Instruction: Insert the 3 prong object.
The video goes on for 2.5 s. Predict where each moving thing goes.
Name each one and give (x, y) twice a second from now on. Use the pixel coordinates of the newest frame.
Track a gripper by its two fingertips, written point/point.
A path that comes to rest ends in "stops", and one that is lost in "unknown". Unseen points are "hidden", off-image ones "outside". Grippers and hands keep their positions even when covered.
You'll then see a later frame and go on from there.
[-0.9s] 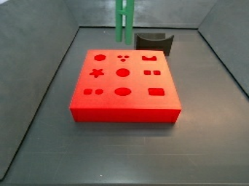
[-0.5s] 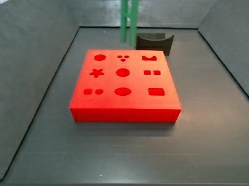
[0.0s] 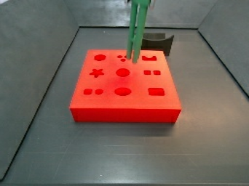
green three-prong peg: (137, 24) (146, 26) (135, 20) (129, 19) (125, 23) (121, 29)
robot gripper: (128, 2)/(152, 7) (137, 6)/(159, 11) (126, 2)/(144, 5) (120, 2)/(137, 5) (116, 7)/(134, 11) (111, 15)/(128, 19)

